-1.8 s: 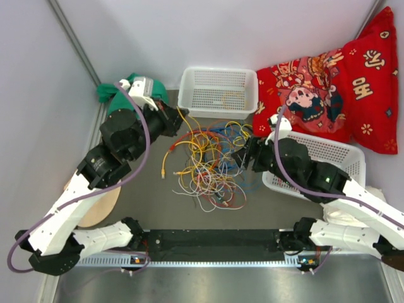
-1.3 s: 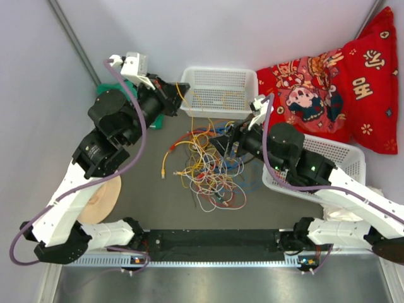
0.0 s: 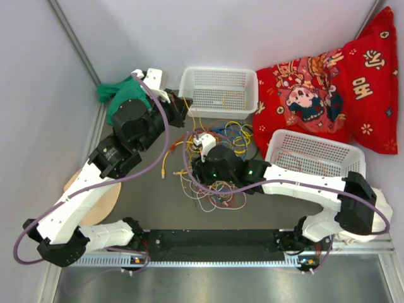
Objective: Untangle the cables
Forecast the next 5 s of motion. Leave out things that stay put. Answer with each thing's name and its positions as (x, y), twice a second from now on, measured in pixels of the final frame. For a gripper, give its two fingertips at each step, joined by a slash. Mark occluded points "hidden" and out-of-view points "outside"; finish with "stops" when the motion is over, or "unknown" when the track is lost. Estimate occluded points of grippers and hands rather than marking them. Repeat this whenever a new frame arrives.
thin yellow wire: (198, 138) (181, 111) (194, 104) (202, 91) (201, 75) (208, 75) (216, 89) (218, 95) stops
robot's left gripper: (191, 99)/(191, 99) (166, 74)/(166, 74) (169, 66)/(169, 66) (187, 69)/(187, 69) (182, 54)/(182, 54) (197, 50)/(197, 50) (189, 63)/(205, 57) (195, 108)/(215, 106) (185, 154)/(204, 152) (201, 174)/(220, 176) (209, 176)/(210, 177)
robot's right gripper: (192, 177)/(199, 173) (219, 189)/(219, 189) (213, 183)/(229, 177) (231, 157)/(249, 152) (231, 162)/(250, 156) (248, 150)/(269, 148) (246, 150)/(266, 149) (244, 156)/(265, 155) (235, 171)/(254, 170) (236, 176)/(254, 175) (239, 175)/(258, 174)

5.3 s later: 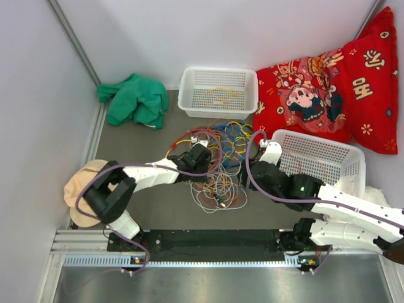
thin red wire: (217, 183) (203, 165) (202, 163) (203, 164) (204, 164) (210, 155) (217, 144) (217, 142) (213, 145) (212, 161) (210, 143)
thin yellow wire: (206, 150) (203, 142) (201, 139) (203, 141) (203, 142) (204, 146) stops
white cable: (217, 188) (209, 174) (208, 172) (210, 173) (211, 174) (213, 183) stops
long amber wire: (206, 167) (198, 155) (195, 153) (196, 154) (196, 155) (198, 160) stops
robot's left gripper: (205, 178)/(205, 178) (192, 154)/(192, 154) (185, 131)/(185, 131) (189, 137)/(189, 137) (189, 138)/(189, 138) (172, 142)/(195, 141) (175, 146)/(194, 154) (186, 146)/(201, 162) (200, 141)/(215, 156) (207, 139)/(207, 139) (208, 109)/(208, 109)
robot's right gripper: (239, 174)/(258, 174) (236, 172)/(254, 171) (220, 162)/(232, 158) (201, 156)/(211, 150) (204, 153)/(206, 151) (226, 123)/(226, 123) (236, 107)/(236, 107) (234, 105)/(234, 105) (222, 113)/(222, 113) (223, 123)/(240, 121) (231, 146)/(247, 139)

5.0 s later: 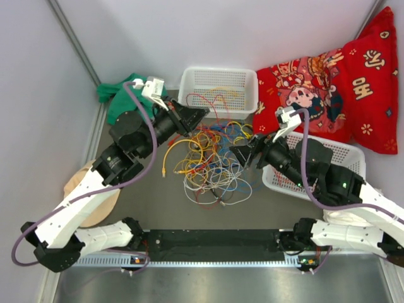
thin red wire: (210, 143) (210, 143) (218, 142) (245, 140) (307, 132) (339, 130) (333, 119) (356, 119) (381, 119) (345, 105) (327, 123)
robot's left gripper: (208, 109)/(208, 109) (216, 111)/(216, 111) (205, 110)/(214, 111) (160, 135)/(181, 129) (168, 151)/(188, 146) (193, 152)/(207, 156) (209, 140)/(222, 154) (205, 146)/(218, 159) (198, 154)/(211, 165) (194, 160)/(207, 169) (188, 161)/(201, 170)
robot's right gripper: (231, 146)/(247, 139) (208, 142)/(222, 134) (215, 134)/(215, 134) (293, 78)/(293, 78) (368, 71)/(368, 71) (391, 56)/(391, 56) (339, 61)/(339, 61) outside outside outside (396, 49)/(396, 49)

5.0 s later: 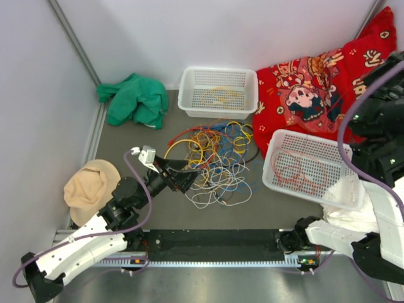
thin red wire: (327, 123) (294, 148) (291, 166) (292, 170) stops
thin yellow wire: (205, 146) (205, 146) (205, 146) (205, 146) (205, 146) (205, 146) (205, 147) (199, 144) (187, 132) (186, 132) (189, 131)
thick red network cable: (200, 143) (200, 143) (200, 143) (200, 143) (200, 143) (200, 143) (194, 144) (183, 143) (169, 121) (170, 121) (170, 125)
thin orange wire: (212, 134) (212, 134) (212, 134) (212, 134) (212, 134) (212, 134) (210, 135) (201, 135) (182, 132) stops
long amber wire: (198, 163) (198, 163) (198, 163) (198, 163) (198, 163) (198, 163) (200, 164) (199, 163) (193, 155) stops
robot's left gripper: (188, 161)/(201, 170) (190, 165)/(203, 173) (189, 168)/(202, 175) (182, 166)/(199, 169) (184, 160)/(204, 161) (189, 155)/(207, 150) (198, 160)/(214, 158) (198, 152)/(198, 152) (177, 121)/(177, 121) (180, 126)/(180, 126) (180, 128)/(180, 128)
robot's right gripper: (395, 49)/(395, 49) (330, 113)/(330, 113) (318, 146)/(318, 146) (293, 147)/(308, 158) (237, 159)/(252, 157) (240, 161)/(255, 158) (238, 166)/(253, 163) (240, 165)/(255, 163) (234, 163)/(247, 160) (210, 140)/(219, 137) (200, 138)/(200, 138)

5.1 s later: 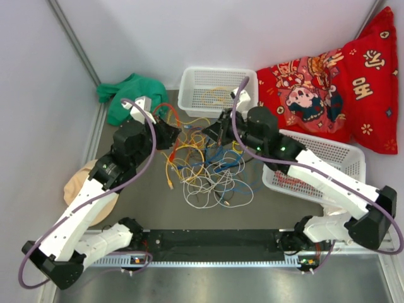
thin yellow wire: (190, 131) (222, 68) (241, 55) (226, 91) (222, 98) stops
coiled bright yellow cable: (239, 136) (239, 136) (239, 136) (239, 136) (239, 136) (239, 136) (239, 137) (238, 139) (238, 144) (239, 143) (226, 147)
thick red network cable: (170, 125) (186, 154) stops
thin orange wire: (179, 134) (155, 142) stops
long amber wire: (192, 156) (192, 170) stops
robot's left gripper: (177, 129)/(180, 129) (154, 136)/(175, 130) (154, 152)/(174, 145) (156, 168)/(176, 162) (158, 171)/(178, 165) (168, 173)/(186, 168) (167, 178)/(185, 172) (168, 179)/(186, 174) (167, 169)/(185, 164) (172, 139)/(186, 140) (211, 150)/(222, 170)
robot's right gripper: (202, 131)/(202, 131) (236, 73)/(236, 73) (245, 57)/(245, 57) (238, 67)/(238, 67) (221, 80)/(236, 83) (230, 128)/(243, 128) (236, 131)/(248, 132) (246, 141)/(246, 141) (229, 114)/(229, 114) (235, 102)/(235, 102) (221, 110)/(221, 110)

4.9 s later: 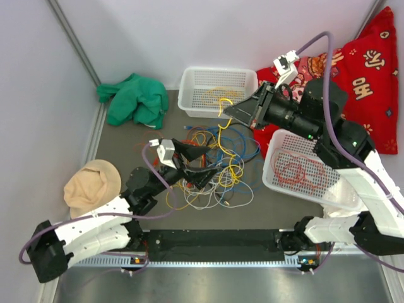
coiled bright yellow cable: (227, 148) (217, 145) (214, 141) (206, 121) (198, 86) (200, 76) (191, 77) (189, 72) (165, 63) (171, 72) (175, 91)
robot's left gripper: (209, 148)/(220, 166) (213, 153)/(226, 172) (224, 160)/(224, 160) (209, 110)/(209, 110) (208, 66)/(208, 66) (199, 56)/(199, 56) (202, 61)/(202, 61) (193, 41)/(193, 41) (176, 35)/(176, 35) (182, 52)/(182, 52) (191, 57)/(191, 57)
robot's right gripper: (224, 110)/(224, 110) (205, 109)/(205, 109) (208, 111)/(208, 111) (251, 120)/(266, 121) (260, 139)/(275, 141) (264, 142)/(280, 142) (257, 143)/(275, 142) (239, 146)/(259, 143) (215, 135)/(230, 131) (196, 138)/(211, 131) (184, 131)/(202, 124)

